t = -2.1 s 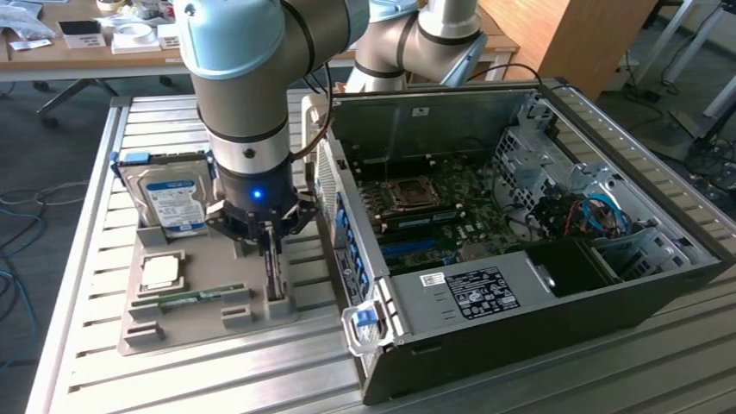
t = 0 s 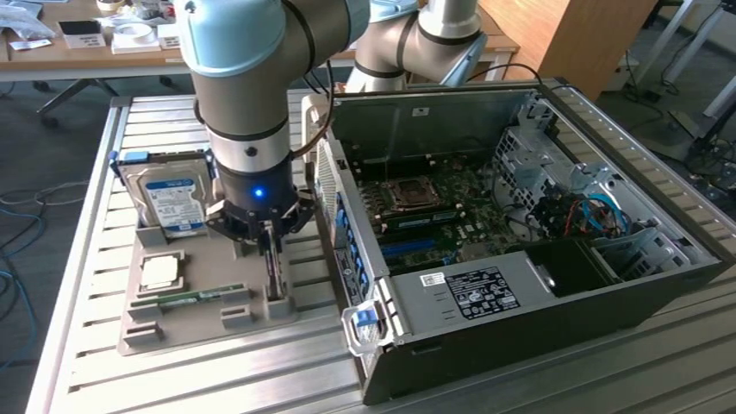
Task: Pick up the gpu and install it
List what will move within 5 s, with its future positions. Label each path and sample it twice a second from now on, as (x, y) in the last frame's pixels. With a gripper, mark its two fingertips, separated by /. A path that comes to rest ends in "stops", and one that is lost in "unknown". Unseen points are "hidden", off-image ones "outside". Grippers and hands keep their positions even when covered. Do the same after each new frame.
graphics card: (273, 260) (272, 256) (271, 252) (270, 248) (270, 243) (269, 236) (267, 229) (266, 222) (265, 215) (265, 208) (264, 202)
gripper: (277, 248)/(265, 250) (277, 245)/(264, 247) (276, 241)/(263, 243) (276, 237)/(263, 239) (275, 232)/(262, 234) (274, 226)/(261, 228) (273, 219)/(260, 221) (272, 211)/(258, 213) (272, 204)/(257, 206) (271, 198)/(256, 200) (270, 191)/(255, 193)

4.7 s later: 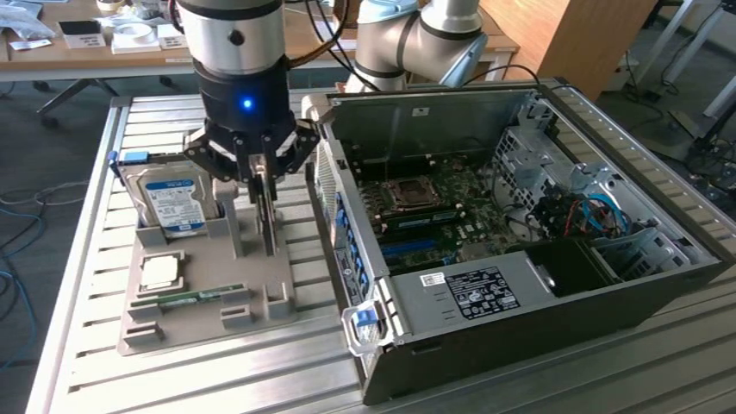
graphics card: (265, 206) (263, 199) (262, 193) (261, 186) (261, 181) (261, 179) (260, 177) (259, 172) (259, 168) (258, 163) (258, 158)
gripper: (271, 195)/(256, 197) (270, 189)/(255, 191) (269, 184)/(254, 185) (269, 178)/(253, 180) (268, 174)/(252, 175) (268, 170)/(252, 171) (268, 169)/(252, 171) (268, 169)/(252, 171) (267, 166)/(251, 168) (266, 160)/(250, 162) (266, 153)/(249, 155)

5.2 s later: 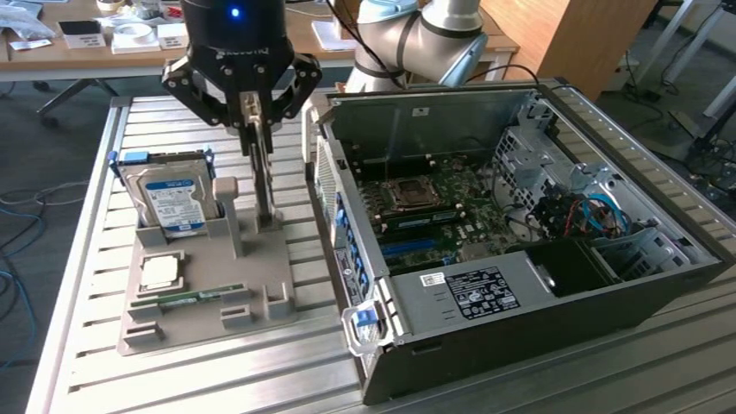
graphics card: (258, 156) (256, 149) (255, 143) (255, 139) (254, 136) (254, 135) (254, 134) (254, 133) (254, 132) (255, 132) (261, 131)
gripper: (265, 150)/(249, 152) (265, 143)/(248, 145) (264, 137)/(247, 139) (263, 133)/(246, 134) (263, 131)/(246, 132) (263, 131)/(246, 132) (263, 129)/(245, 131) stops

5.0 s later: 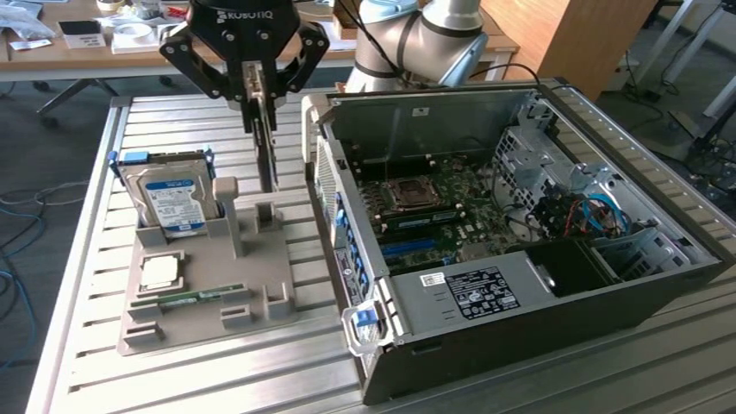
graphics card: (261, 131) (271, 130) (283, 130) (296, 128) (311, 127) (327, 126) (343, 125) (360, 124) (377, 123) (394, 121) (411, 119)
gripper: (268, 127)/(250, 128) (276, 126)/(259, 127) (287, 125)/(270, 126) (300, 124)/(283, 125) (313, 123)/(296, 124) (326, 121)/(310, 123) (341, 120)/(325, 121) (358, 118)/(343, 120) (375, 117)/(360, 118) (393, 115)/(378, 116) (410, 114)/(395, 115)

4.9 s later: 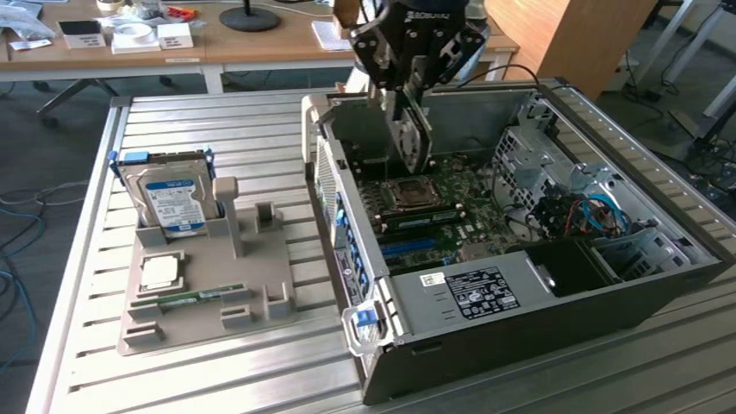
graphics card: (408, 120) (423, 118) (438, 117) (452, 115) (465, 114) (478, 113) (490, 111) (501, 110) (504, 110) (508, 110) (512, 109)
gripper: (406, 114)/(392, 115) (422, 112)/(408, 113) (437, 111)/(423, 112) (450, 109)/(437, 111) (464, 108)/(451, 109) (478, 107)/(466, 108) (491, 106)/(479, 107) (502, 105)/(489, 106) (505, 104)/(493, 105) stops

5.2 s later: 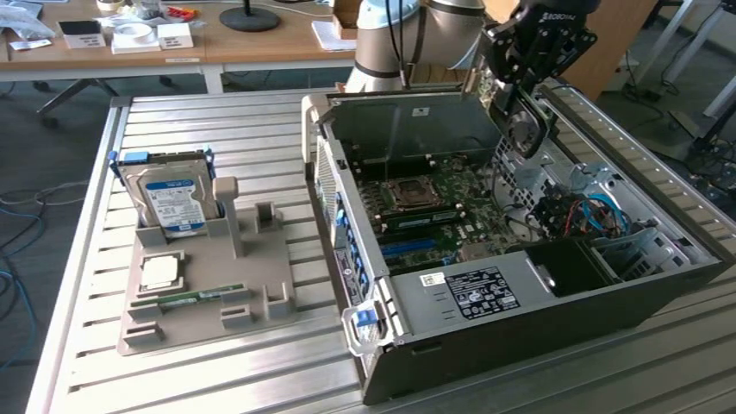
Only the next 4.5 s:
graphics card: (515, 109) (524, 108) (532, 108) (539, 107) stops
gripper: (514, 103)/(502, 105) (523, 103)/(511, 104) (532, 102)/(521, 103) (540, 101)/(529, 102) stops

